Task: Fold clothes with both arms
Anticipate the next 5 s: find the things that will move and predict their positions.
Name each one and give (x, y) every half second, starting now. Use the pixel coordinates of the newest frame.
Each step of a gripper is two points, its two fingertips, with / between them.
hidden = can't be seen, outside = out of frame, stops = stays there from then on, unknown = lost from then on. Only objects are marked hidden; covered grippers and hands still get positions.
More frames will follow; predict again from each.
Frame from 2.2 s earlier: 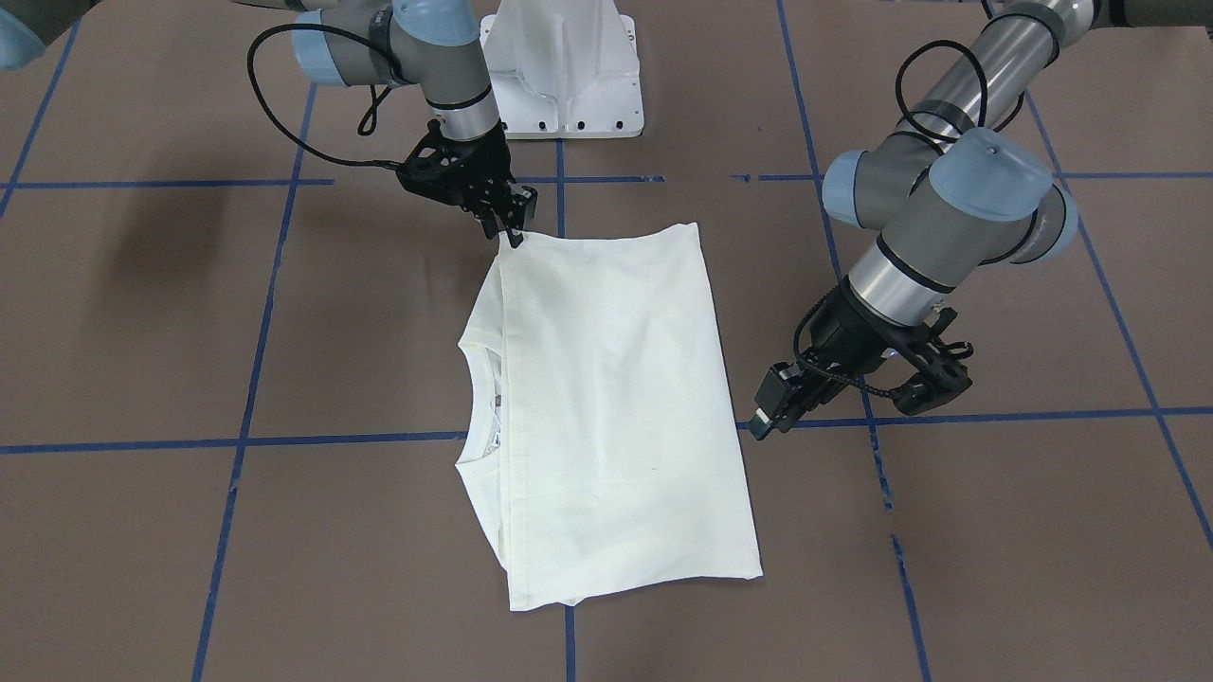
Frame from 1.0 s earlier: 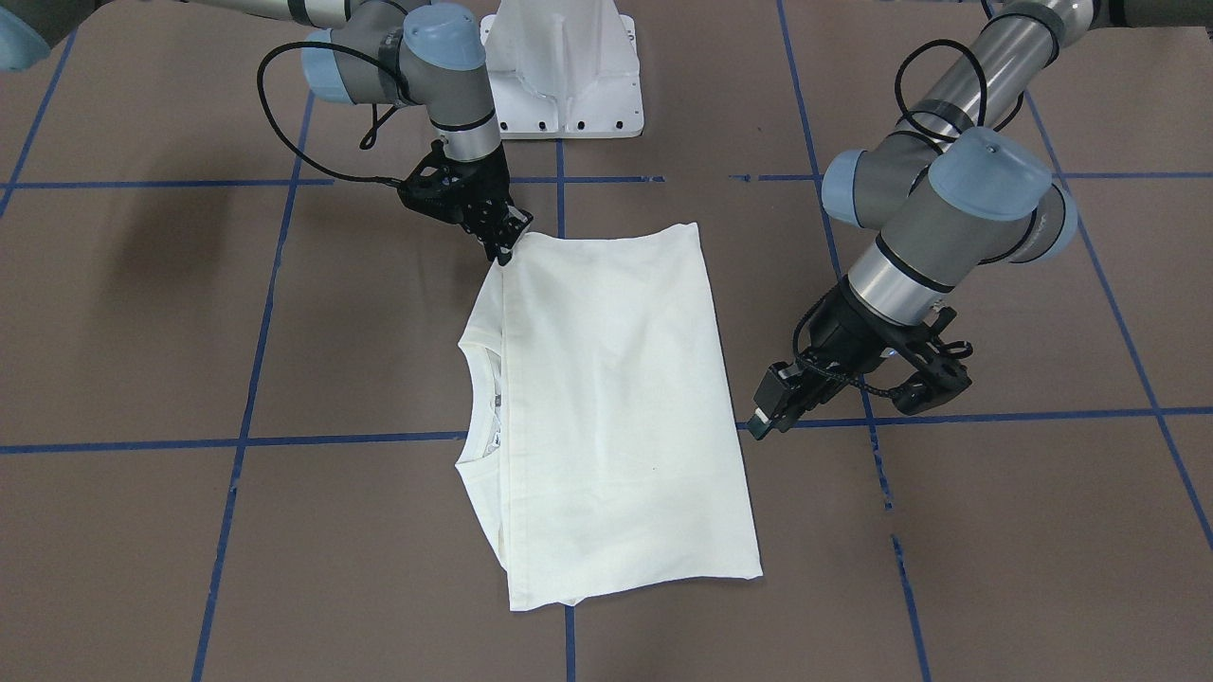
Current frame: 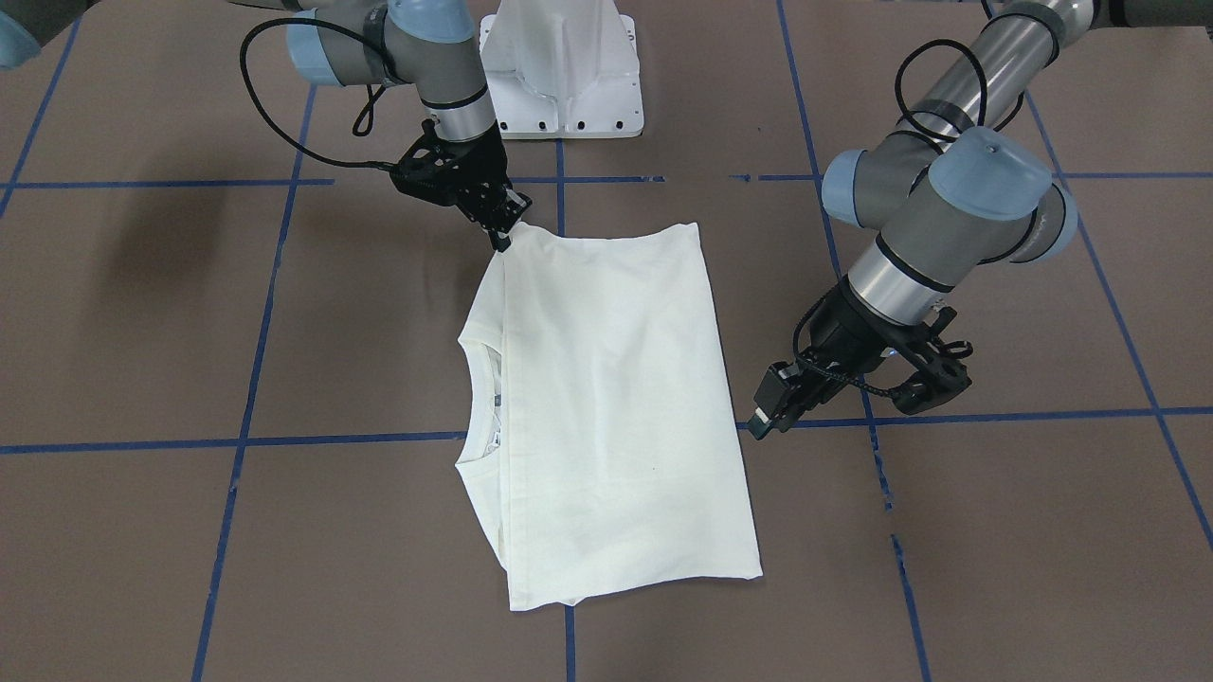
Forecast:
white T-shirt: (605, 417) (598, 408) (592, 399) (586, 390) (586, 390) (586, 389) (586, 387) (586, 385) (572, 325) (567, 306) (571, 339)
robot's left gripper: (777, 427)/(754, 433) (758, 408)/(734, 416) (683, 265)/(659, 275) (682, 225)/(659, 238) (687, 219)/(664, 232) (681, 211)/(659, 223) (677, 213)/(663, 222) (665, 204)/(664, 205) (646, 129)/(645, 129) (653, 127)/(652, 128) (669, 202)/(668, 202)
robot's right gripper: (503, 249)/(503, 249) (486, 236)/(485, 236) (482, 223)/(481, 223) (484, 220)/(483, 220) (485, 220)/(484, 220) (486, 219)/(485, 219) (486, 219)/(485, 219) (487, 218)/(486, 218) (464, 172)/(463, 172) (450, 171)/(449, 171) (462, 271)/(461, 270)

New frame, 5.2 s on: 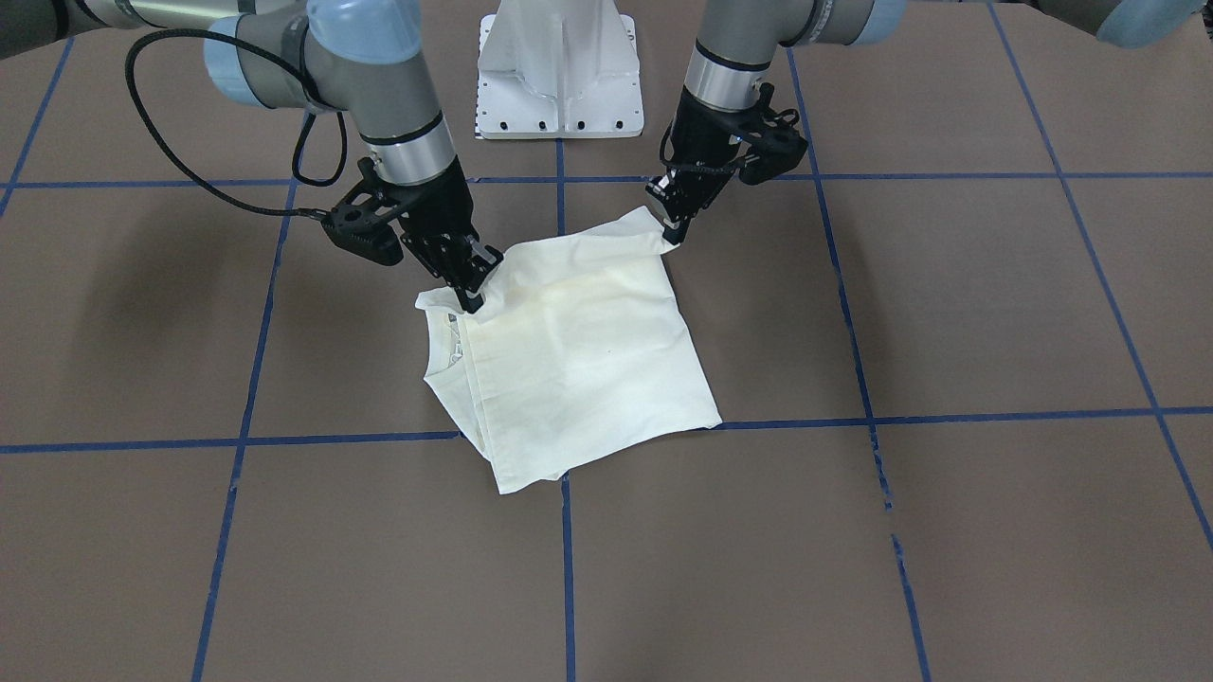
white T-shirt: (572, 352) (578, 367) (584, 381) (589, 396) stops
robot's left gripper: (673, 241)/(672, 242) (689, 328)/(688, 328) (699, 373)/(698, 373) (706, 397)/(705, 398) (723, 370)/(710, 374) (708, 316)/(707, 316) (672, 309)/(672, 309) (646, 294)/(646, 294) (629, 268)/(629, 268) (632, 235)/(631, 235) (673, 274)/(673, 274)
robot's right gripper: (474, 307)/(473, 307) (495, 393)/(494, 392) (506, 446)/(505, 445) (503, 462)/(502, 461) stops

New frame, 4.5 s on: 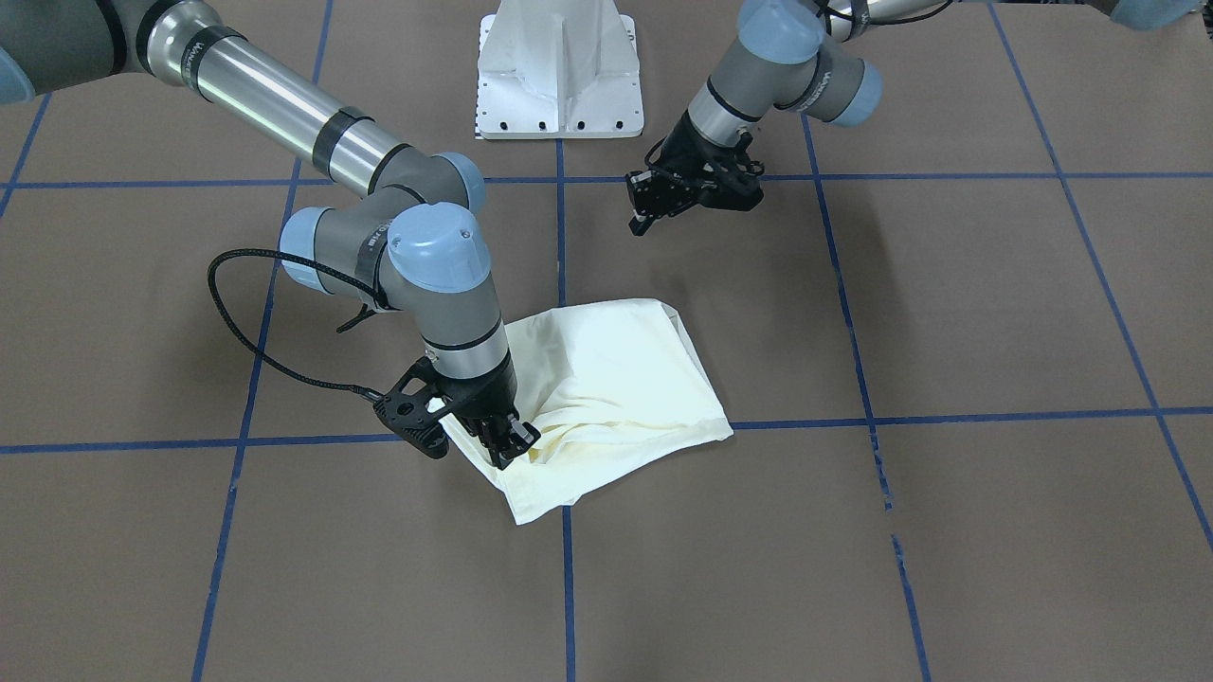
white T-shirt: (589, 398) (589, 398) (589, 399) (587, 400) (586, 399) (584, 398) (577, 395) (568, 391) (559, 387) stops
robot's left gripper: (635, 235)/(635, 234) (673, 278)/(673, 278) (675, 326)/(674, 326) (667, 339)/(666, 339) (657, 343)/(656, 343) (638, 314)/(638, 314) (621, 283)/(621, 283) (606, 257)/(606, 257) (625, 228)/(625, 228) (603, 266)/(603, 266) (606, 300)/(606, 300)
robot's right gripper: (504, 464)/(503, 463) (503, 465)/(502, 464) (502, 466)/(501, 465) (501, 467)/(500, 467) (500, 468)/(499, 468) (501, 469)/(500, 468) (498, 469)/(497, 468) (494, 471)/(493, 471) (491, 479)/(484, 474) (484, 512)/(439, 481) (475, 509)/(418, 472)

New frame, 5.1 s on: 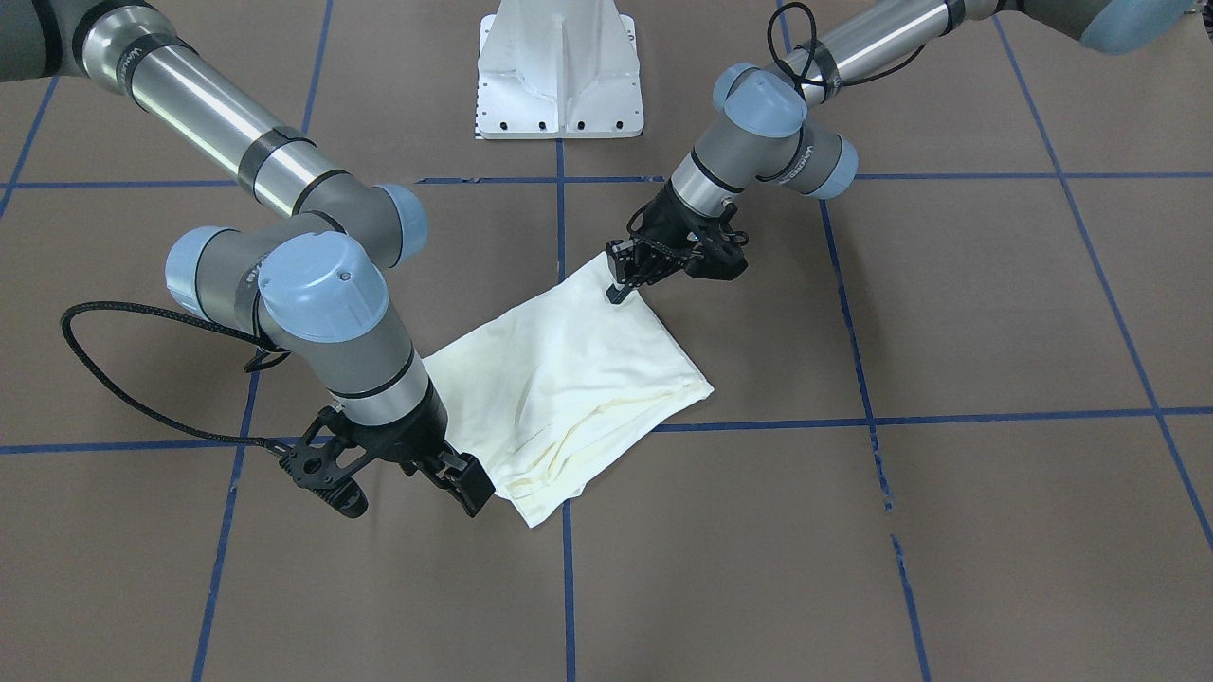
robot's left gripper: (611, 301)/(610, 301) (631, 293)/(631, 293) (676, 311)/(675, 311) (825, 342)/(825, 342) (1064, 346)/(1064, 346) outside outside outside stops
robot's right gripper: (475, 509)/(418, 472) (482, 499)/(425, 464) (541, 445)/(482, 419) (472, 407)/(408, 392) (247, 368)/(167, 364) outside outside outside outside stops

